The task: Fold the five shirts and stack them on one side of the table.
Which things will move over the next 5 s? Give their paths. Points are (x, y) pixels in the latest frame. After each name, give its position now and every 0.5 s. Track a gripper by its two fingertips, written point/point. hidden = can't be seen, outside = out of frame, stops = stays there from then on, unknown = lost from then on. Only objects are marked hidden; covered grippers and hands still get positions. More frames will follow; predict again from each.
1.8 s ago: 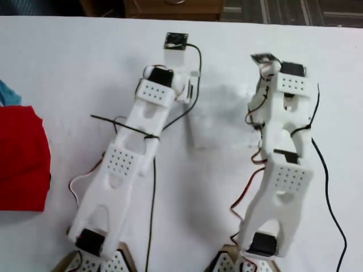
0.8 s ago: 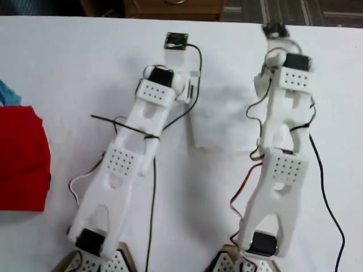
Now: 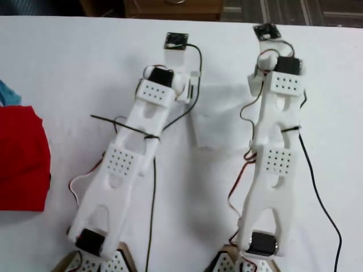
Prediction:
white shirt: (238, 118) (238, 118) (239, 118) (238, 118) (237, 119) (240, 120) (249, 121) (246, 119) (229, 117) (215, 116) (210, 115)
left gripper: (182, 99)/(173, 97) (182, 99)/(173, 97) (182, 99)/(173, 97) (182, 99)/(173, 97) (182, 99)/(173, 97) (180, 99)/(172, 97) (175, 97)/(167, 96) (173, 96)/(164, 95) (173, 96)/(164, 95) (179, 98)/(164, 97) (175, 104)/(161, 104)
right gripper: (259, 97)/(276, 95) (258, 125)/(276, 123) (266, 126)/(283, 125) (261, 128)/(276, 126) (260, 129)/(274, 127) (266, 129)/(280, 128) (281, 132)/(295, 134) (274, 128)/(288, 129) (250, 122)/(265, 121) (235, 120)/(251, 116) (232, 117)/(249, 113)

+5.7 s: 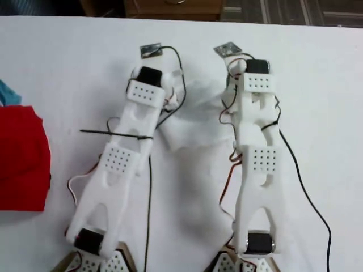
white shirt: (206, 113) (204, 112) (200, 111) (199, 110) (197, 109) (197, 108) (197, 109) (197, 108) (194, 109) (193, 109) (197, 109)
left gripper: (164, 114)/(157, 114) (158, 102)/(152, 102) (153, 110)/(146, 111) (150, 110)/(143, 111) (147, 109)/(141, 110) (146, 109)/(140, 110) (146, 109)/(140, 110) (146, 108)/(139, 110) (145, 103)/(129, 110) (133, 99)/(116, 108) (121, 97)/(106, 106)
right gripper: (231, 113)/(248, 108) (243, 100)/(259, 94) (222, 88)/(240, 81) (223, 88)/(241, 82) (224, 88)/(241, 82) (230, 98)/(247, 93) (239, 115)/(256, 111) (233, 109)/(249, 104) (206, 107)/(220, 99) (189, 114)/(202, 105) (190, 118)/(201, 111)

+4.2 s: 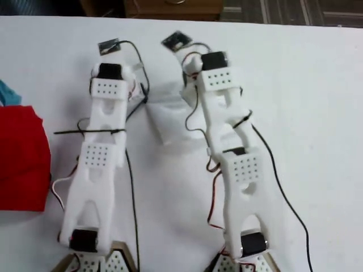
white shirt: (193, 109) (193, 109) (201, 110) (210, 112) (241, 116) (302, 125) (322, 134) (329, 134) (328, 136) stops
left gripper: (144, 101)/(124, 110) (126, 98)/(111, 107) (119, 97)/(104, 106) (115, 96)/(99, 106) stops
right gripper: (193, 108)/(208, 99) (186, 118)/(198, 110) (196, 117)/(206, 110) (209, 114)/(219, 108) (242, 113)/(250, 109) (302, 116)/(311, 116) (326, 126)/(334, 129) (333, 125)/(341, 128) (336, 123)/(346, 127) (355, 124)/(362, 130) (345, 139)/(357, 146)

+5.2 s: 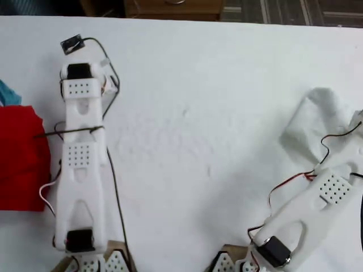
red shirt with black print: (17, 159) (17, 159) (17, 159) (17, 159) (17, 159) (18, 158) (20, 157) (27, 154) (58, 149) (108, 155) (117, 173)
left gripper: (113, 96)/(97, 106) (124, 96)/(107, 104) (105, 98)/(86, 101) (35, 115)/(24, 125) (3, 130)/(0, 144) (1, 142)/(0, 151) (1, 149)/(0, 153) (32, 127)/(29, 130) (115, 115)/(109, 113) (180, 119)/(174, 114) (130, 110)/(103, 101)
right gripper: (347, 141)/(360, 148) (333, 103)/(348, 107) (257, 75)/(273, 74) (254, 99)/(270, 95) (255, 116)/(271, 112) (256, 123)/(273, 119) (257, 125)/(273, 120) (257, 125)/(273, 120) (266, 125)/(282, 122) (285, 128)/(301, 125) (284, 125)/(300, 121)

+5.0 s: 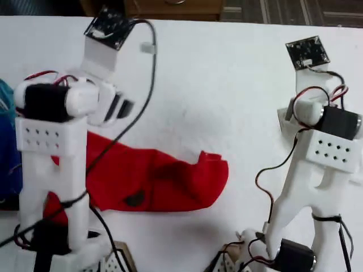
red shirt with black print: (117, 173) (117, 173) (117, 173) (117, 173) (117, 172) (117, 171) (117, 170) (117, 169) (118, 168) (124, 160) (137, 148)
left gripper: (130, 110)/(103, 101) (133, 184)/(108, 158) (125, 206)/(108, 173) (123, 199)/(110, 171) (113, 179)/(106, 169) (111, 164)/(106, 159) (112, 152)/(107, 147) (113, 139)/(108, 135) (113, 137)/(108, 133) (113, 126)/(108, 122) (115, 108)/(109, 103)
right gripper: (284, 125)/(300, 121) (277, 138)/(292, 134) (275, 141)/(290, 137) (275, 141)/(290, 137) (275, 141)/(290, 137) (254, 148)/(268, 143) (228, 157)/(240, 151) (202, 165)/(212, 159) (207, 161)/(215, 156) (226, 143)/(232, 139) (252, 118)/(259, 115)

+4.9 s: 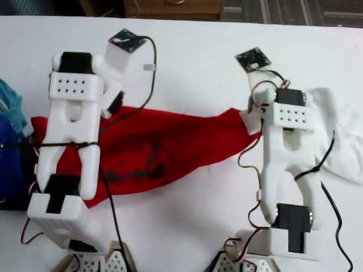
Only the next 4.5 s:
red shirt with black print: (133, 148) (154, 149) (153, 151) (153, 151) (154, 150) (159, 147) (176, 125) (194, 114) (205, 137) (196, 138)
left gripper: (115, 110)/(110, 107) (116, 97)/(103, 91) (152, 130)/(133, 123) (161, 141)/(141, 135) (152, 133)/(145, 131) (156, 97)/(149, 96) (151, 70)/(144, 68) (113, 53)/(105, 51) (79, 76)/(70, 72) (87, 83)/(79, 80)
right gripper: (248, 122)/(255, 119) (268, 100)/(275, 97) (265, 112)/(272, 108) (265, 114)/(271, 110) (265, 114)/(271, 110) (268, 137)/(275, 134) (290, 88)/(296, 86) (326, 78)/(334, 78) (356, 120)/(359, 123) (332, 87)/(337, 89)

